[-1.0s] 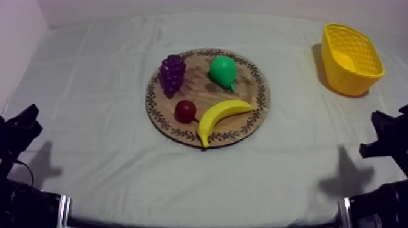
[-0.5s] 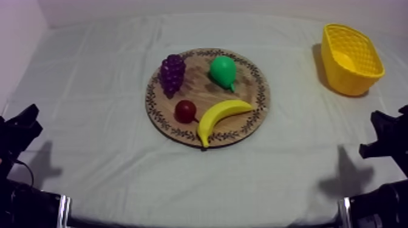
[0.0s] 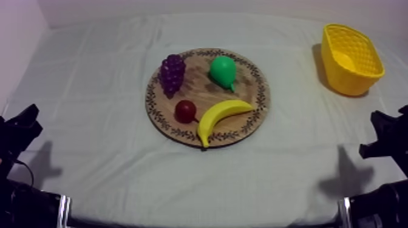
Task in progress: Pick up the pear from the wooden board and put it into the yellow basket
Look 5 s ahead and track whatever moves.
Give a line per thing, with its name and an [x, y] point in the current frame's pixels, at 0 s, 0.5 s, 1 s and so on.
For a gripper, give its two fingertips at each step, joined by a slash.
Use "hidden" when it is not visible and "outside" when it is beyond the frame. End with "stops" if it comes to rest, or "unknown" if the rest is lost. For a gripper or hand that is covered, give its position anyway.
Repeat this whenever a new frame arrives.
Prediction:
green toy pear: [223, 72] [223, 72] [223, 72] [223, 72] [223, 72] [223, 72] [223, 72] [223, 72] [223, 73] [229, 70] [260, 57]
right gripper: [374, 114]/[402, 108] [383, 95]/[407, 91] [395, 44]/[407, 46] outside outside [253, 21]/[289, 17] [222, 42]/[259, 42] [209, 60]/[245, 58] [207, 72]/[239, 69] [213, 70]/[241, 68] [245, 55]/[271, 54]

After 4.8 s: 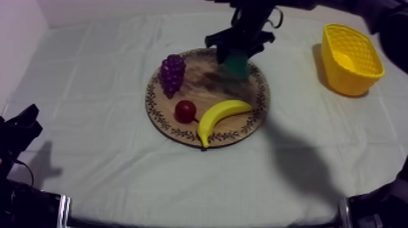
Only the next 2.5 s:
green toy pear: [236, 63] [296, 48] [356, 33] [360, 43] [349, 59] [349, 63]
right gripper: [220, 62]/[247, 59] [282, 44]/[307, 47] [344, 26]/[367, 34] [364, 25]/[387, 36] [374, 29]/[397, 42] [394, 47]/[406, 60]

